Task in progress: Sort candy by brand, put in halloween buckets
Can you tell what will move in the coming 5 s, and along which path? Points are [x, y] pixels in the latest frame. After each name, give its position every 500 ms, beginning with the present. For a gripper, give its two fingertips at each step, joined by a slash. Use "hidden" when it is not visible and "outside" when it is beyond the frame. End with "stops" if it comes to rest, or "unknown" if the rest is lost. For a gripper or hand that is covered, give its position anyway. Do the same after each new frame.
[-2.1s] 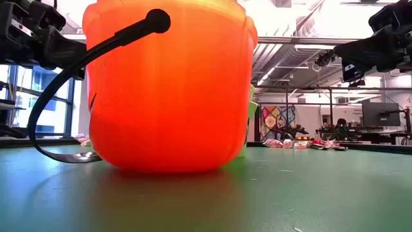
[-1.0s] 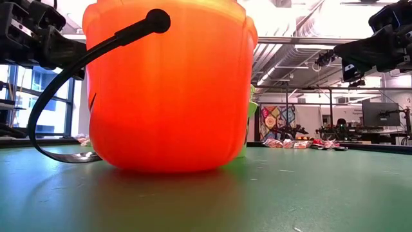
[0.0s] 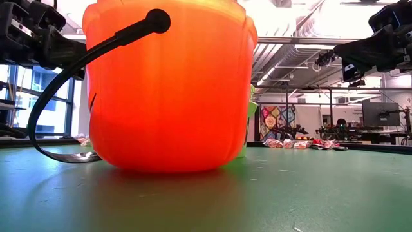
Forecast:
robot's left gripper: [101, 44]/[101, 44] [101, 44]/[101, 44] [101, 44]/[101, 44] outside [129, 28]/[132, 22] [115, 108]/[127, 105] [114, 133]/[129, 131] [115, 142]/[124, 142] [139, 86]/[140, 86] [195, 70]/[196, 69] [195, 68]/[205, 57]

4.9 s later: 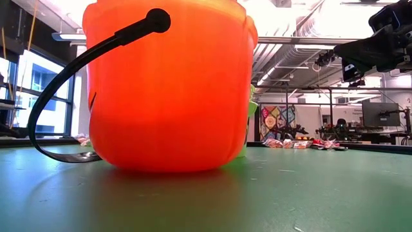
robot's left gripper: [198, 71]/[207, 63] [118, 40]/[119, 17] outside outside outside outside [28, 47]/[26, 46] [183, 19]/[184, 19] [205, 68]/[210, 65] [203, 63]/[213, 57] [186, 53]/[194, 41]

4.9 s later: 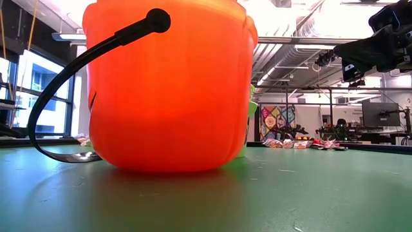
robot's left gripper: [199, 55]/[208, 47] [54, 16]/outside outside outside outside [133, 11]/[133, 11] [205, 64]/[206, 63] [200, 69]/[210, 60] [154, 34]/[160, 13] [150, 41]/[157, 18] [156, 39]/[164, 18]
robot's right gripper: [337, 51]/[337, 51] [337, 52]/[336, 52] [337, 52]/[336, 52] [337, 52]/[337, 52] [337, 52]/[336, 52] [337, 52]/[336, 52] [336, 52]/[336, 52] [337, 52]/[336, 52] [337, 52]/[336, 52] [334, 52]/[334, 52] [326, 3]/[326, 4]

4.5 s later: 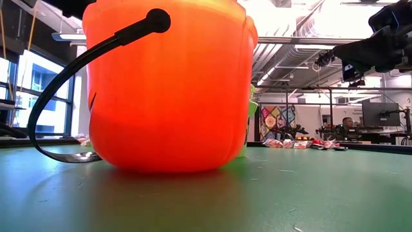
robot's left gripper: [150, 41]/[157, 18] [156, 39]/[164, 18] [159, 42]/[165, 21] [160, 41]/[164, 20] [160, 41]/[164, 20] [160, 42]/[164, 21] [160, 44]/[165, 22] outside outside [158, 9]/outside [166, 46]/[170, 25]
robot's right gripper: [334, 52]/[334, 52] [326, 3]/[326, 4] outside outside outside outside [337, 52]/[337, 53] [207, 60]/[207, 60] [205, 62]/[212, 75] [255, 77]/[269, 85] [291, 125]/[307, 126]

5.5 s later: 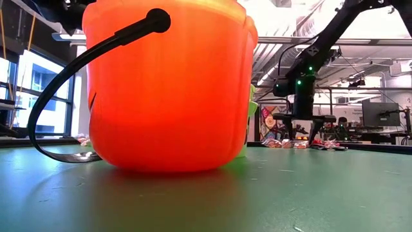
orange and white candy packet: [302, 144] [303, 144] [275, 92] hidden hidden hidden hidden hidden hidden hidden hidden
robot's left gripper: [166, 50]/[170, 30] [165, 52]/[169, 33] [164, 52]/[169, 34] [163, 55]/[168, 37] [163, 55]/[168, 37] [155, 65]/[164, 50] [101, 112]/[115, 112] [97, 129]/[108, 131] [97, 137]/[103, 139] [126, 98]/[126, 98] [192, 62]/[192, 62]
robot's right gripper: [292, 144]/[308, 145] [299, 145]/[301, 145] [279, 94]/[279, 94] [216, 62]/[216, 62] [207, 64]/[212, 72] [227, 59]/[236, 66] [236, 63]/[245, 71] stops

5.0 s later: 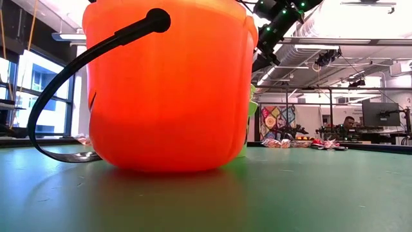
small shiny candy packet: [286, 144] [286, 144] [286, 144] [286, 144] [285, 140] [284, 123] hidden hidden hidden hidden hidden
robot's left gripper: [192, 62]/[192, 62] [185, 73]/[193, 63] [141, 79]/[153, 69] [135, 75]/[147, 63] [135, 74]/[147, 63] [135, 74]/[147, 63] [139, 71]/[151, 60] [141, 70]/[153, 58] [113, 90]/[127, 88] [108, 119]/[115, 121] [94, 132]/[95, 134]
robot's right gripper: [237, 65]/[247, 73] [237, 65]/[248, 73] [273, 110]/[288, 113] [277, 138]/[293, 140] [282, 143]/[289, 144] [290, 138]/[291, 138] [235, 79]/[235, 79] [211, 69]/[215, 74] [219, 67]/[228, 76] [225, 71]/[234, 80] [225, 71]/[234, 80]

